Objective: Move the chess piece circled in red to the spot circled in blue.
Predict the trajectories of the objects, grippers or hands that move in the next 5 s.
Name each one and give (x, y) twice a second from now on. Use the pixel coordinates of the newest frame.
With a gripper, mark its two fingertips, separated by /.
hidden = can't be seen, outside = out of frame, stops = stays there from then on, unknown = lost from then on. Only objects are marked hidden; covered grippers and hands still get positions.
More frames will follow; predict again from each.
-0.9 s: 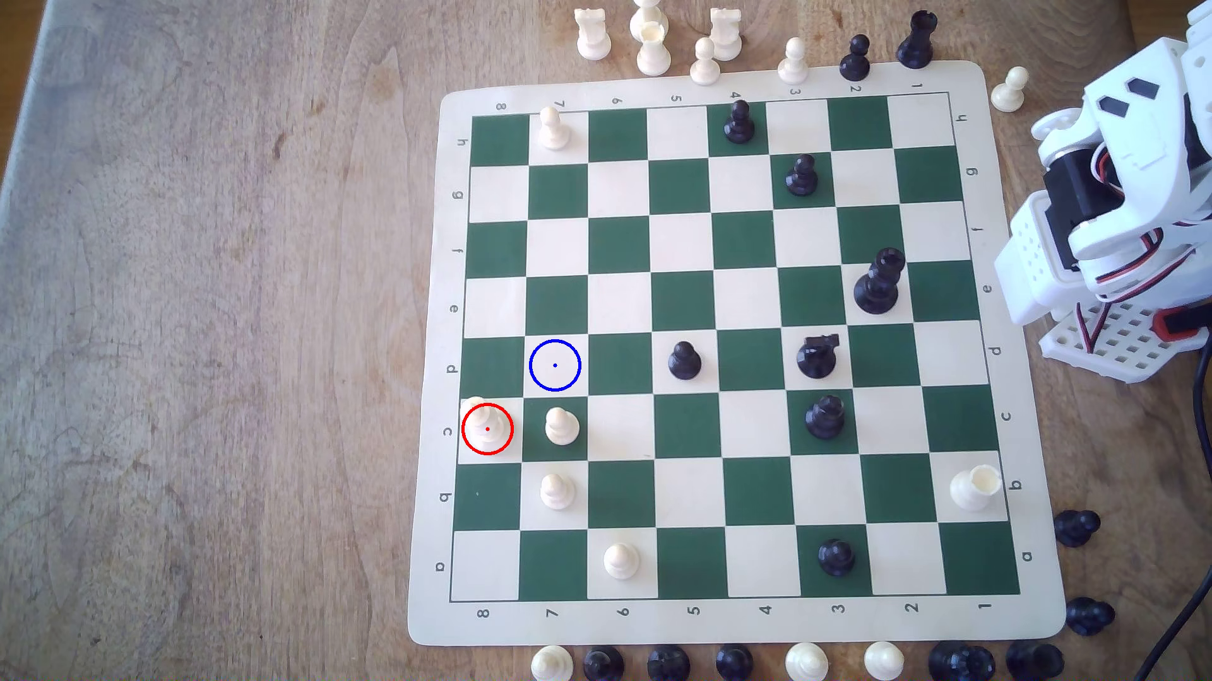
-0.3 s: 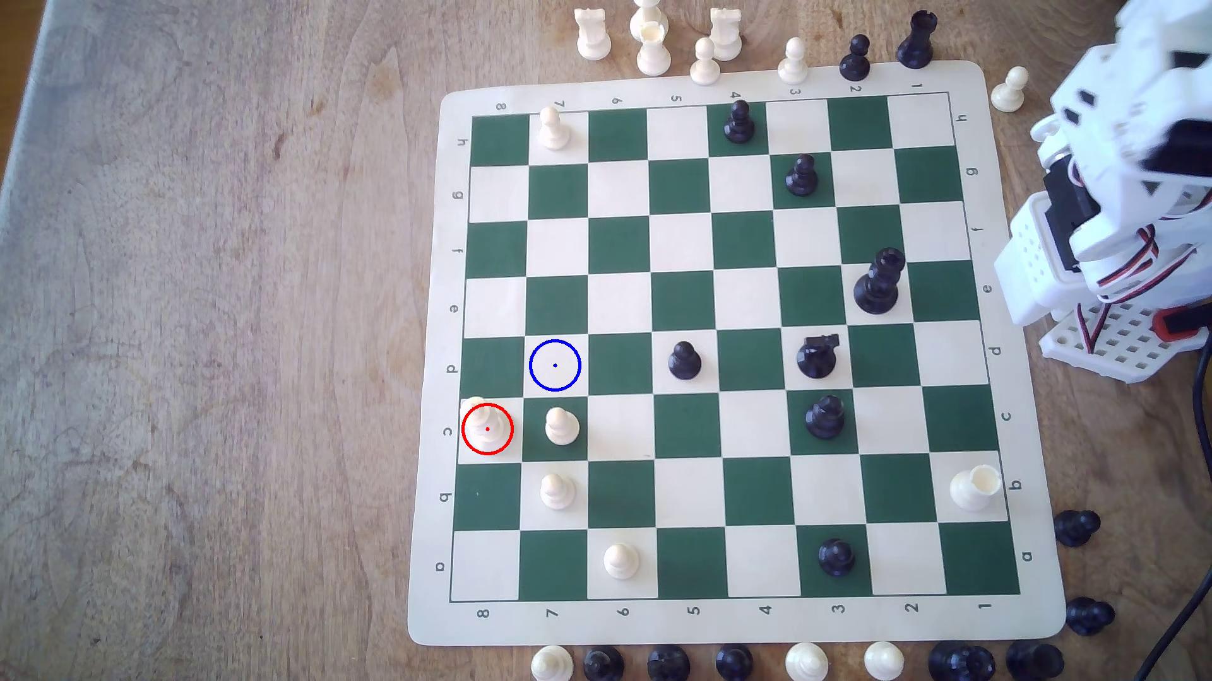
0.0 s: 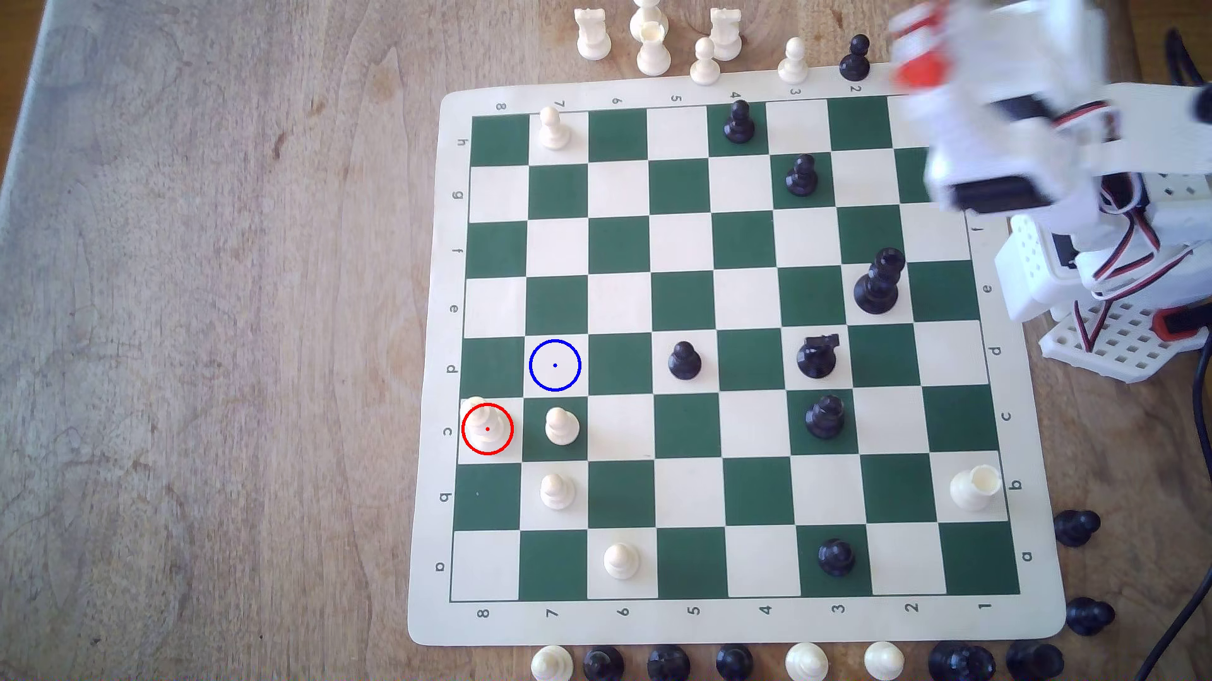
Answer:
gripper: (895, 68)/(895, 67) (732, 206)/(732, 205) (664, 313)/(661, 304) (585, 364)/(574, 332) (517, 410)/(506, 375) (511, 400)/(501, 362) (495, 413)/(486, 375) (472, 426)/(462, 388) (474, 434)/(464, 395) (473, 435)/(465, 403) (477, 435)/(472, 414)

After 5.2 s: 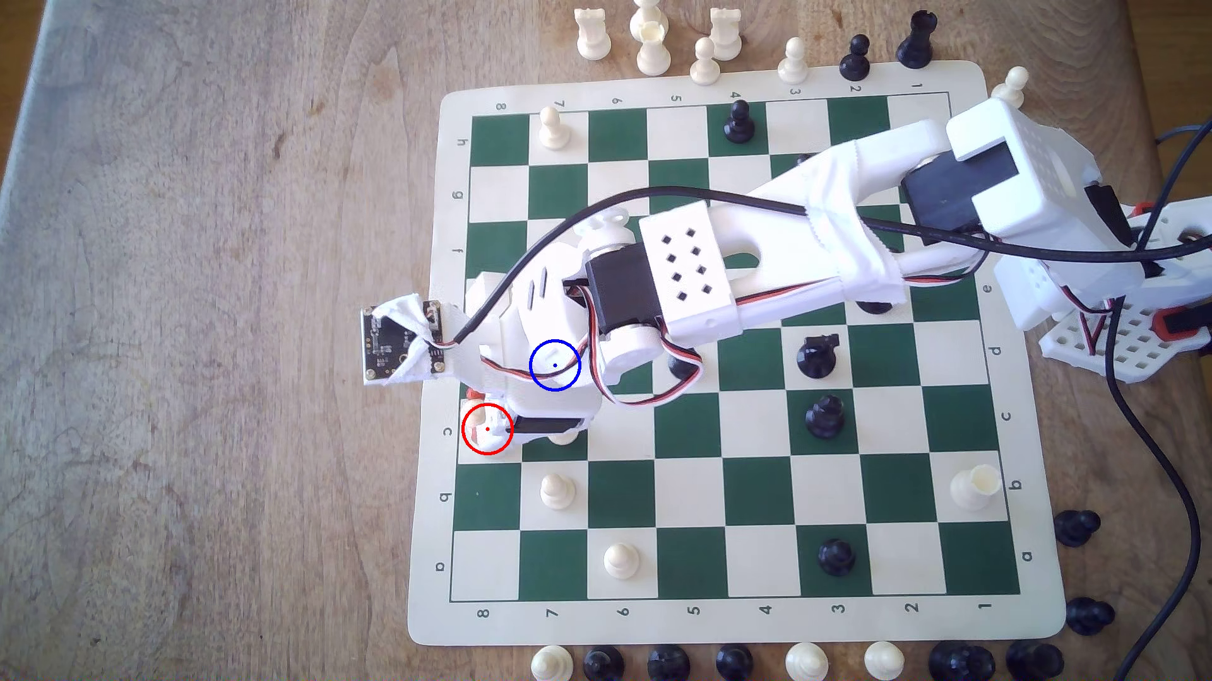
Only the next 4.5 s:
white chess king: (483, 424) (456, 409) (504, 373) (540, 344) (548, 345) (549, 353) stops
gripper: (478, 439)/(473, 420) (453, 426)/(448, 407) (498, 391)/(493, 371) (542, 356)/(537, 337) (535, 340)/(531, 322) (538, 367)/(534, 349) (537, 368)/(533, 350) (540, 369)/(535, 351) (539, 367)/(530, 330) (571, 359)/(561, 318)

